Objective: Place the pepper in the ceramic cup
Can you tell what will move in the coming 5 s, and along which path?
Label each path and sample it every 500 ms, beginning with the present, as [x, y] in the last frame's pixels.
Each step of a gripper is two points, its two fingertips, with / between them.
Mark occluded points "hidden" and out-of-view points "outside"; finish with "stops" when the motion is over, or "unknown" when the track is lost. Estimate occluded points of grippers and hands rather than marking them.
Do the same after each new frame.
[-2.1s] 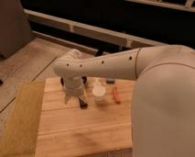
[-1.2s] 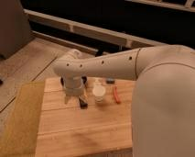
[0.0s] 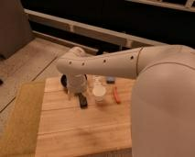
robot's right gripper: [69, 101]/[88, 99] [84, 83]/[101, 82] [100, 79]/[117, 77] [112, 81]/[129, 80] [116, 82]/[133, 79] [115, 82]/[131, 80] [114, 88]/[129, 87] [113, 95]/[127, 92] [110, 96]/[123, 93] [108, 97]/[121, 93] [112, 96]/[120, 93]

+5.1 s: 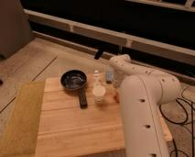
red chili pepper: [116, 95] [117, 91] [114, 78] [106, 69] [100, 70] [94, 71] [93, 72] [95, 75] [93, 79] [94, 82] [95, 84]
robot's right gripper: [113, 95]/[120, 93] [116, 91]/[117, 91] [113, 75]/[114, 75] [104, 69]/[105, 69] [96, 72]/[97, 72] [95, 73]/[96, 72] [90, 73]/[91, 72] [95, 76]/[96, 76] [92, 81]/[93, 80] [93, 83]/[95, 83] [93, 84]/[94, 84]

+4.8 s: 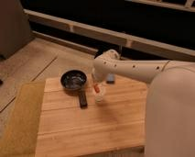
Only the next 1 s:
robot's right gripper: [94, 83]/[95, 83] [94, 85]/[95, 84] [90, 87]/[99, 83]

